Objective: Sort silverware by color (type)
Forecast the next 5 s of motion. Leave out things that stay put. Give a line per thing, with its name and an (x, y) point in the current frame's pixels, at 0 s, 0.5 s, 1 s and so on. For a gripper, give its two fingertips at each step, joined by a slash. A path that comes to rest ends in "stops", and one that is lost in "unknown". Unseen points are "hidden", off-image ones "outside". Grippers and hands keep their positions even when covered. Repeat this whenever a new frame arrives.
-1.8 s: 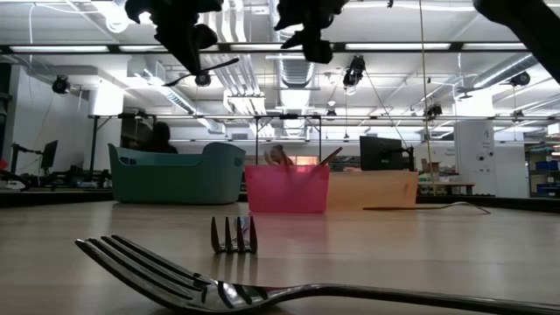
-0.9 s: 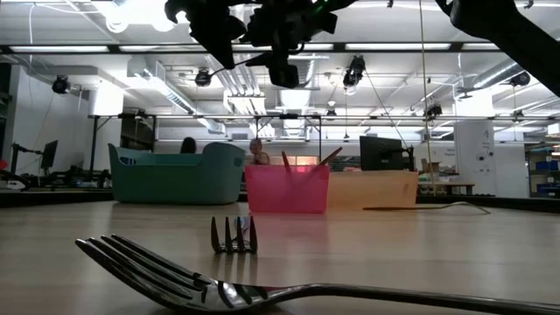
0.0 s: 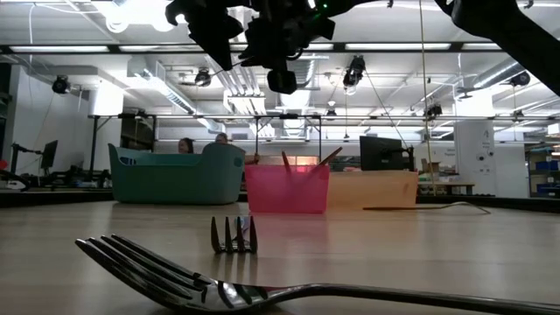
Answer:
dark metal fork: (223, 70) (238, 86) (252, 102) (273, 110) (304, 106) (326, 127) (349, 147) (372, 168) (369, 171) hidden hidden
robot's left gripper: (229, 70)/(229, 70) (227, 69)/(224, 68) (219, 54)/(215, 53) (205, 16)/(205, 13) (199, 6)/(200, 3) (204, 12)/(205, 9) stops
robot's right gripper: (240, 57)/(240, 60) (239, 61)/(239, 62) (245, 72)/(245, 72) (301, 98)/(301, 99) (324, 94)/(324, 94) (358, 115)/(358, 115) (379, 144)/(379, 144) (374, 164)/(374, 164) (371, 163)/(373, 165) (370, 162)/(378, 168) (373, 154)/(386, 163)

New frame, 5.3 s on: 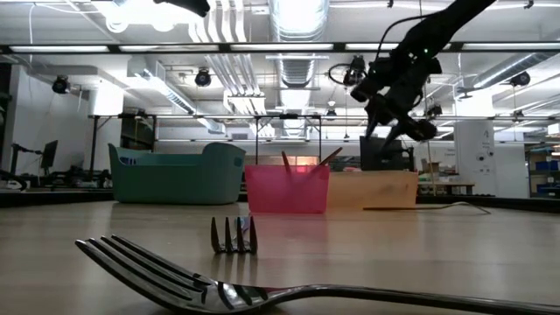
blue-handled fork: (236, 234) (236, 234) (236, 234) (236, 234) (236, 234) (236, 234) (230, 234) (211, 233) (200, 230) (208, 227) (208, 227)
robot's left gripper: (204, 15)/(207, 11) (181, 35)/(186, 28) (161, 19)/(161, 7) outside outside outside outside outside outside outside outside
robot's right gripper: (366, 141)/(379, 150) (343, 100)/(352, 109) (312, 38)/(321, 52) outside (271, 4)/(292, 31) (311, 127)/(276, 128) (245, 192)/(211, 186) (244, 219)/(226, 217) (240, 213)/(240, 213) (238, 94)/(238, 94) (277, 30)/(277, 30)

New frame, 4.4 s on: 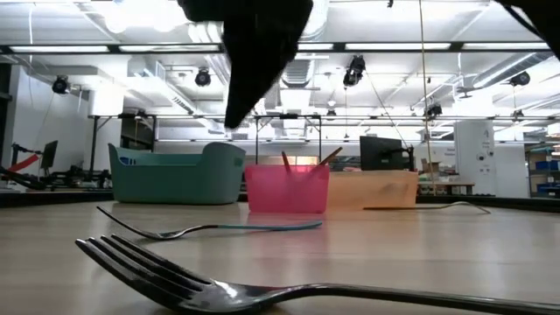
robot's left gripper: outside outside outside outside outside (221, 13)/(224, 10) (206, 31)/(208, 27) outside outside outside outside
robot's right gripper: (235, 119)/(235, 119) (269, 37)/(269, 37) (300, 22)/(300, 22) (312, 30)/(312, 30) (313, 46)/(313, 46) (272, 74)/(272, 74) (256, 86)/(256, 86) (277, 63)/(277, 63) (263, 12)/(263, 13) (229, 128)/(229, 128) (221, 163)/(217, 167)

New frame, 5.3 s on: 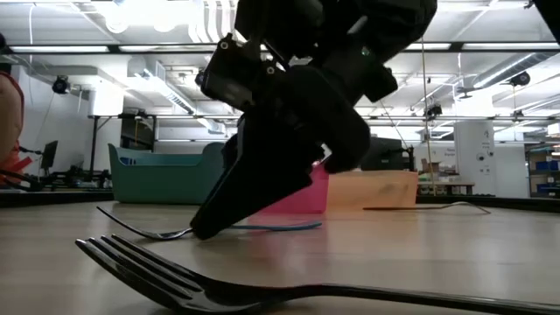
blue-handled fork: (208, 227) (218, 174) (229, 115) (243, 48) (240, 50) (228, 91) (223, 108) (218, 121) (214, 121) stops
reddish-handled utensil: hidden hidden (289, 166) (288, 174) stops
robot's left gripper: outside outside outside outside outside outside (167, 23)/(171, 20) (196, 78)/(199, 73) (193, 94)/(198, 86) (191, 107)/(197, 99) (194, 111)/(196, 108)
robot's right gripper: (206, 233)/(202, 231) (221, 289)/(220, 289) (217, 73)/(217, 73) (240, 7)/(240, 7) (238, 44)/(238, 45) (218, 83)/(218, 83) (208, 113)/(208, 113) stops

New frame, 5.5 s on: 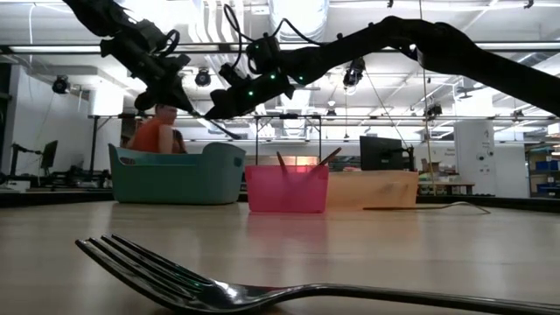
blue-handled fork: (210, 121) (199, 125) (188, 130) (179, 135) (178, 136) (176, 138) (171, 143) (166, 149) hidden hidden hidden
robot's left gripper: (192, 109)/(192, 109) (186, 113)/(186, 113) (180, 119)/(180, 119) (170, 126)/(170, 126) (170, 127)/(170, 127) (166, 129)/(166, 129) (162, 134)/(162, 134) (162, 143)/(162, 143) (159, 144)/(164, 143) (153, 146)/(161, 143) (172, 134)/(178, 129)
robot's right gripper: (205, 115)/(206, 114) (211, 103)/(213, 104) (244, 64)/(246, 66) (265, 57)/(267, 60) (306, 59)/(307, 63) (276, 54)/(277, 58) (270, 50)/(272, 53) (277, 55)/(278, 59) (277, 56)/(279, 59) (277, 56)/(279, 59) (319, 60)/(320, 63)

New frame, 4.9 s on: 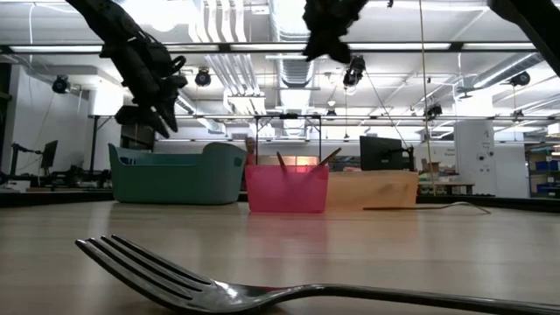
robot's left gripper: (168, 137)/(174, 132) (184, 124)/(187, 120) (191, 127)/(192, 124) (192, 159)/(194, 158) (186, 177)/(186, 176) (177, 175)/(178, 172) (201, 145)/(203, 142) (218, 114)/(220, 109) (210, 77)/(211, 71) (199, 65)/(201, 58) (208, 62)/(212, 54)
robot's right gripper: (302, 58)/(304, 61) (323, 62)/(325, 65) (306, 74)/(307, 76) (320, 104)/(322, 105) (322, 108)/(324, 109) (321, 107)/(323, 108) (320, 102)/(322, 104) (321, 75)/(324, 78) (318, 46)/(321, 51) (373, 70)/(374, 72) (429, 124)/(429, 125)

